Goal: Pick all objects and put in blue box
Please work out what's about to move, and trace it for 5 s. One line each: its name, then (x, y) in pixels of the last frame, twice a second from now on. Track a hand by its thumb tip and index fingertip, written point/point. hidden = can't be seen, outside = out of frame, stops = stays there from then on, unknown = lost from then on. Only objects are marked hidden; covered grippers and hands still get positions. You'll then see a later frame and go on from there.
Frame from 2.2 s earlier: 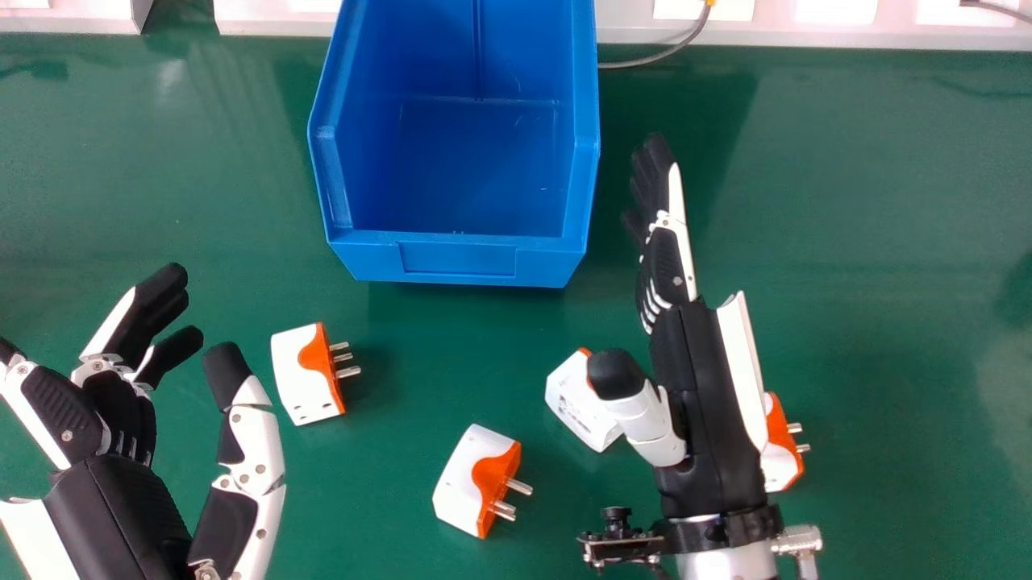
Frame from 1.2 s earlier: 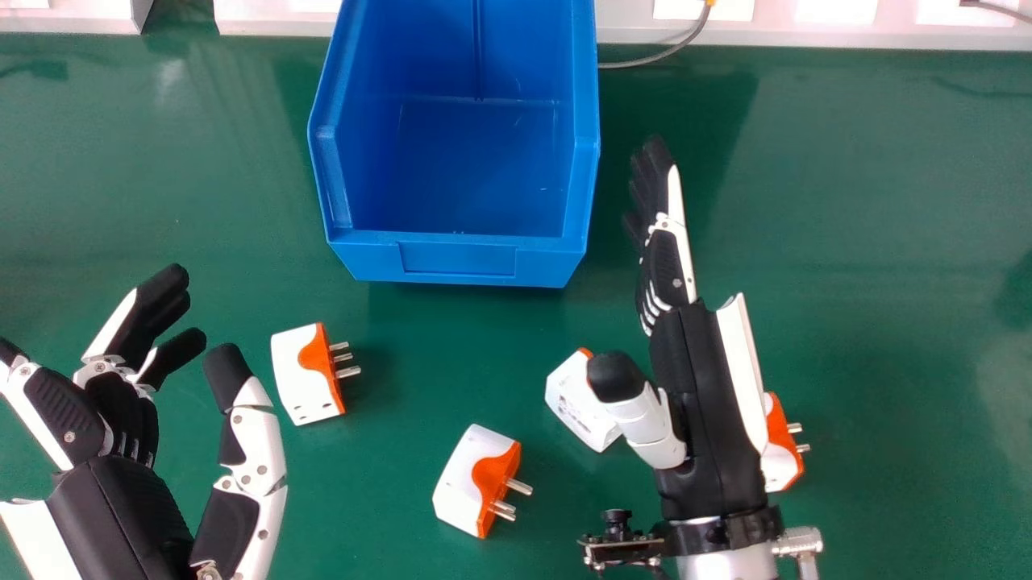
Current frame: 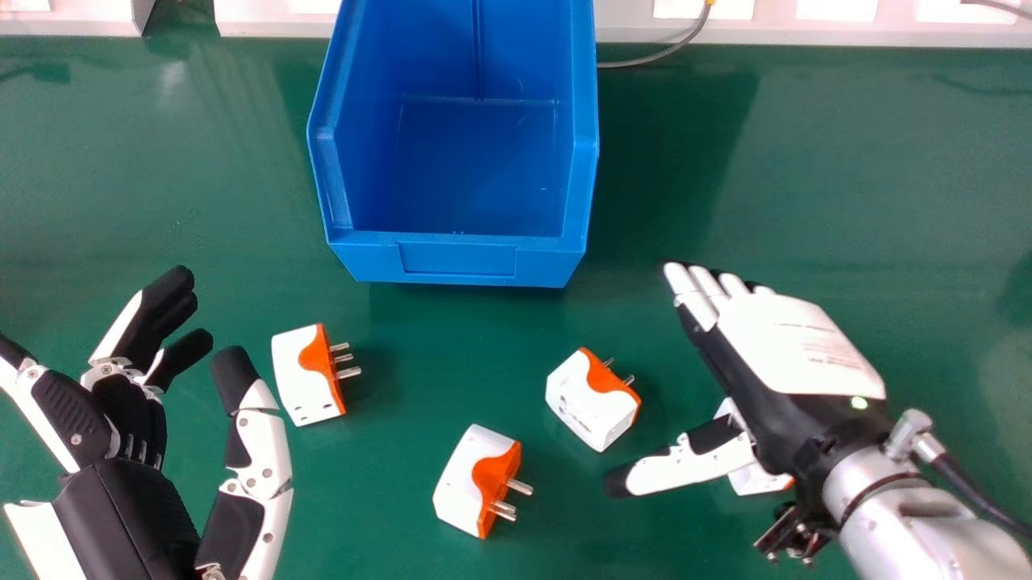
white and orange plug adapter: (761, 443) (761, 443) (761, 443) (761, 443) (770, 422) (762, 421) (716, 362) (664, 283) (550, 197) (444, 119) (460, 100)
left robot hand: (229, 353)/(184, 274) (227, 353)/(184, 274) (227, 351)/(188, 275) (226, 348)/(187, 272) (228, 346)/(187, 269) (224, 346)/(185, 269) (221, 346)/(182, 268) (220, 345)/(180, 266) (216, 335)/(175, 257) (212, 321)/(170, 243) (213, 315)/(171, 237)
right robot hand: (611, 483)/(664, 266) (653, 495)/(679, 280) (677, 507)/(707, 310) (698, 518)/(728, 328) (718, 483)/(736, 346) (713, 472)/(726, 374) (665, 421)/(680, 312) (612, 350)/(627, 226) (505, 275)/(507, 138) (418, 202)/(391, 74) (447, 171)/(410, 64)

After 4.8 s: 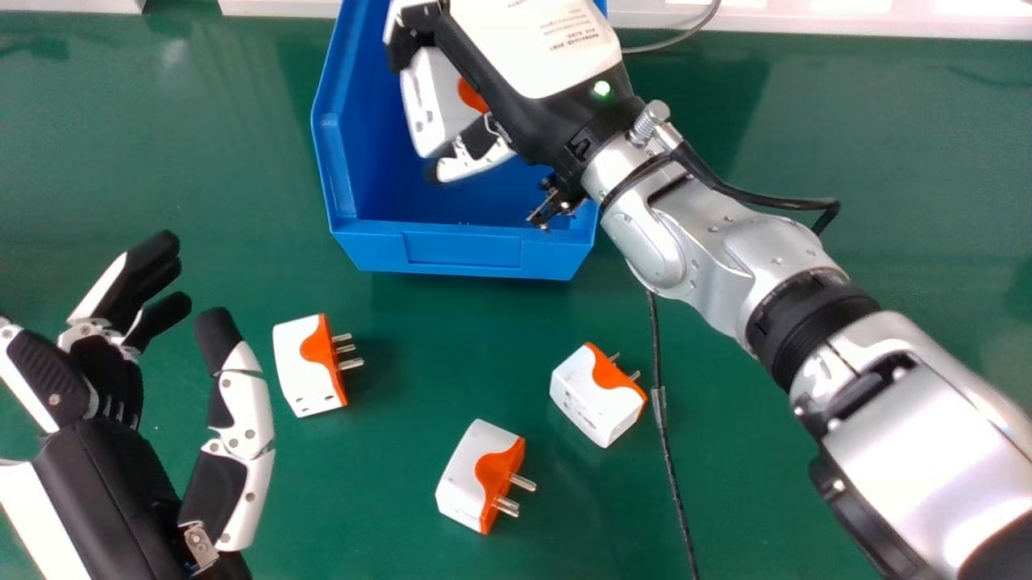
white and orange plug adapter: (447, 100) (480, 100) (501, 143) (506, 172) stops
left robot hand: (211, 316)/(169, 237) (216, 315)/(173, 237) (217, 314)/(174, 236) (216, 319)/(176, 240) (217, 327)/(178, 248) (218, 335)/(180, 256) (221, 332)/(183, 253) (224, 325)/(187, 248) (223, 323)/(182, 244) stops
right robot hand: (432, 174)/(395, 63) (470, 167)/(432, 66) (482, 182)/(425, 27) (502, 264)/(442, 62) (541, 383)/(492, 165) (579, 502)/(543, 268) (588, 517)/(526, 296) (589, 506)/(492, 306) (623, 507)/(513, 350) (614, 453)/(543, 357) (595, 442)/(542, 355)

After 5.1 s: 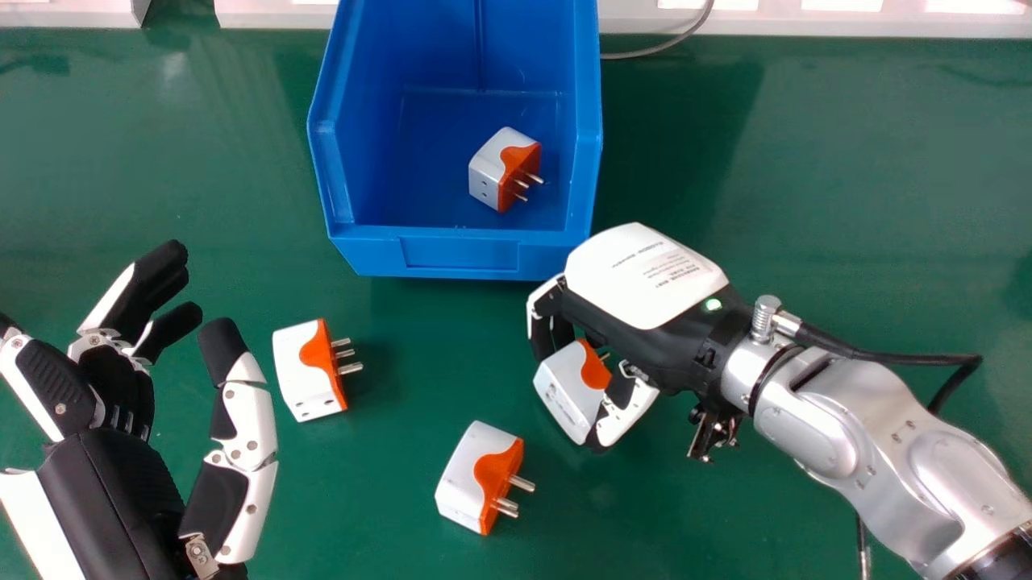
white and orange plug adapter: (505, 169) (505, 169) hidden hidden (505, 169) (507, 178) (510, 188) (512, 200) (514, 216) (516, 232) (518, 242)
white and orange plug adapter: (579, 390) (535, 371) (509, 277) (493, 177) (484, 72) (487, 97) (490, 122) (491, 141) (489, 150) (487, 160) (485, 166)
blue plastic bin: (458, 139) (458, 139) (458, 139) (458, 139) (458, 139) (458, 139) (458, 139) (457, 143) (456, 154) (455, 164) (455, 171)
left robot hand: (216, 325)/(177, 248) (210, 327)/(173, 248) (213, 327)/(171, 246) (211, 322)/(167, 241) (206, 314)/(160, 234) (213, 314)/(167, 234) (219, 314)/(174, 235) (224, 317)/(180, 238) (226, 324)/(183, 245) (229, 331)/(187, 252) (229, 334)/(188, 255)
right robot hand: (592, 443)/(540, 354) (550, 430)/(503, 332) (522, 351)/(485, 232) (500, 251)/(468, 130) (480, 139)/(451, 26) (490, 147)/(458, 16) (499, 155)/(464, 6) (502, 216)/(461, 52) (493, 356)/(444, 181) (485, 496)/(426, 311) (475, 578)/(412, 379)

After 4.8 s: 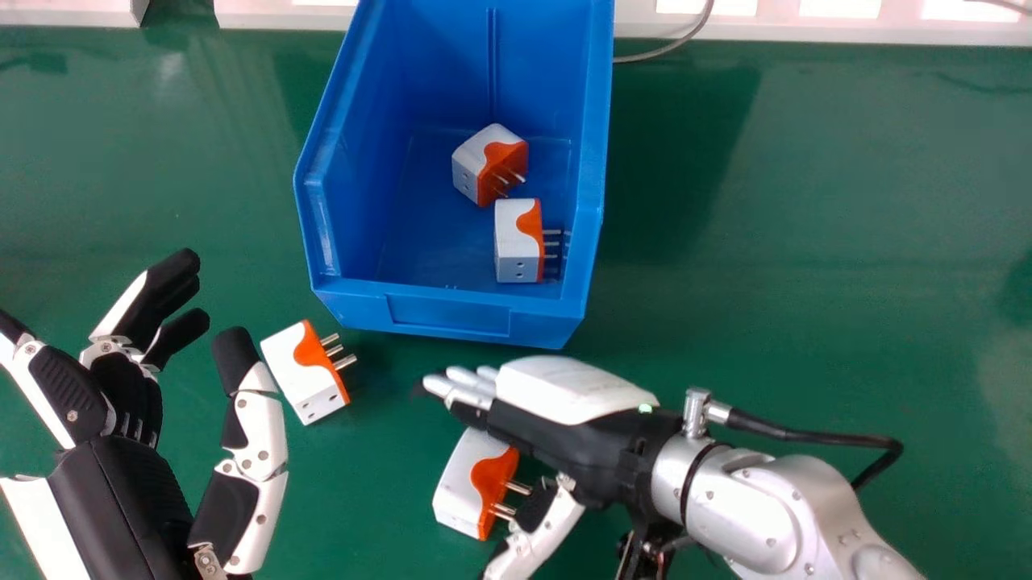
white and orange plug adapter: (479, 480) (479, 480) (479, 480) (463, 478) (460, 501) stops
right robot hand: (480, 578)/(416, 388) (467, 578)/(406, 364) (482, 578)/(384, 401) (447, 549)/(384, 437) (434, 572)/(389, 487) (427, 574)/(384, 493) (405, 504)/(368, 414) (450, 546)/(395, 432) (500, 578)/(406, 416) (508, 578)/(389, 384) (509, 576)/(379, 442)

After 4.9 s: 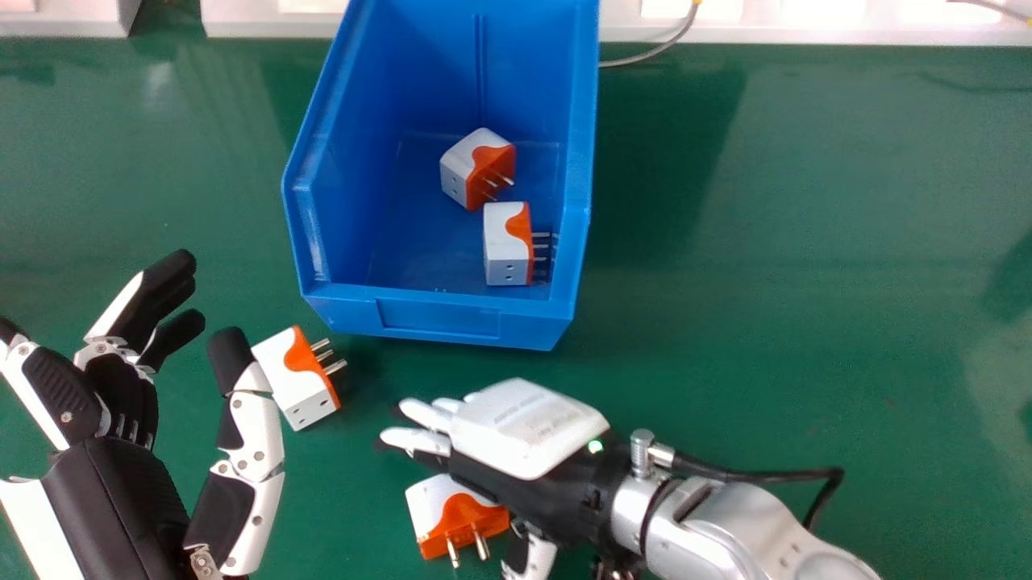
white and orange plug adapter: (518, 242) (518, 242) (518, 242) (518, 242) (518, 242) (518, 242) (530, 240) (541, 246) (542, 251) (542, 251) hidden
white and orange plug adapter: (485, 166) (485, 166) (485, 166) (485, 166) (485, 166) (485, 166) (491, 165) (482, 155) (474, 148) (474, 148) hidden
white and orange plug adapter: (458, 512) (456, 490) (455, 469) (456, 440) (468, 349) (460, 131) (496, 112) (525, 172) (527, 187) (527, 188) hidden
blue plastic bin: (455, 171) (455, 171) (455, 171) (455, 171) (455, 171) (455, 171) (471, 170) (484, 171) stops
left robot hand: (226, 335)/(185, 256) (226, 335)/(186, 256) (227, 334)/(187, 256) (226, 333)/(186, 255) (221, 325)/(180, 244) (224, 309)/(177, 227) (223, 307)/(180, 227) (226, 310)/(183, 230) (227, 311)/(183, 230) (224, 312)/(177, 230) (152, 315)/(103, 234)
right robot hand: (516, 578)/(379, 443) (483, 562)/(379, 438) (450, 543)/(379, 434) (426, 518)/(381, 418) (427, 433)/(388, 321) (414, 210)/(392, 93) (454, 160)/(428, 62) (461, 192)/(427, 41) (398, 119)/(397, 0) (355, 53)/(348, 0) (335, 292)/(259, 5)

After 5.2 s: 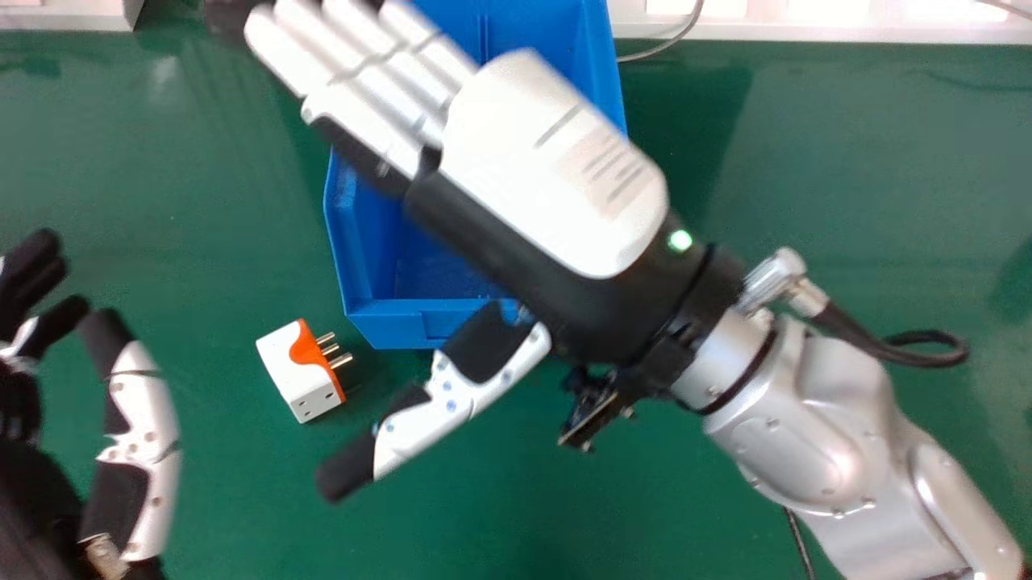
white and orange plug adapter: hidden hidden (542, 251) (542, 251) (542, 251) (542, 251) (543, 246) (550, 232) stops
white and orange plug adapter: hidden (474, 153) (474, 153) (474, 153) (474, 153) (474, 153) (483, 145) (494, 132) stops
white and orange plug adapter: hidden (527, 192) (527, 192) (527, 192) (527, 192) (527, 192) (531, 185) (542, 171) stops
white and orange plug adapter: (303, 372) (303, 372) (303, 372) (303, 372) (303, 372) (303, 372) (303, 372) (303, 372) (316, 388) (330, 404) (322, 404)
blue plastic bin: (485, 172) (485, 172) (485, 172) (485, 172) (485, 172) (487, 170) (490, 161) (497, 150) stops
left robot hand: (98, 317)/(48, 237) (0, 357)/(0, 280) (0, 382)/(0, 302) (0, 373)/(0, 294) (0, 363)/(0, 286) (0, 345)/(0, 269) (0, 329)/(0, 256) (4, 324)/(0, 250) (10, 324)/(0, 254) stops
right robot hand: (324, 485)/(210, 8) (335, 554)/(149, 231) (332, 575)/(120, 334) (338, 565)/(142, 341) (343, 555)/(164, 348) (347, 542)/(177, 350) (359, 512)/(183, 340) (392, 473)/(212, 333) (370, 460)/(234, 362) (341, 453)/(253, 395) (326, 449)/(253, 395)

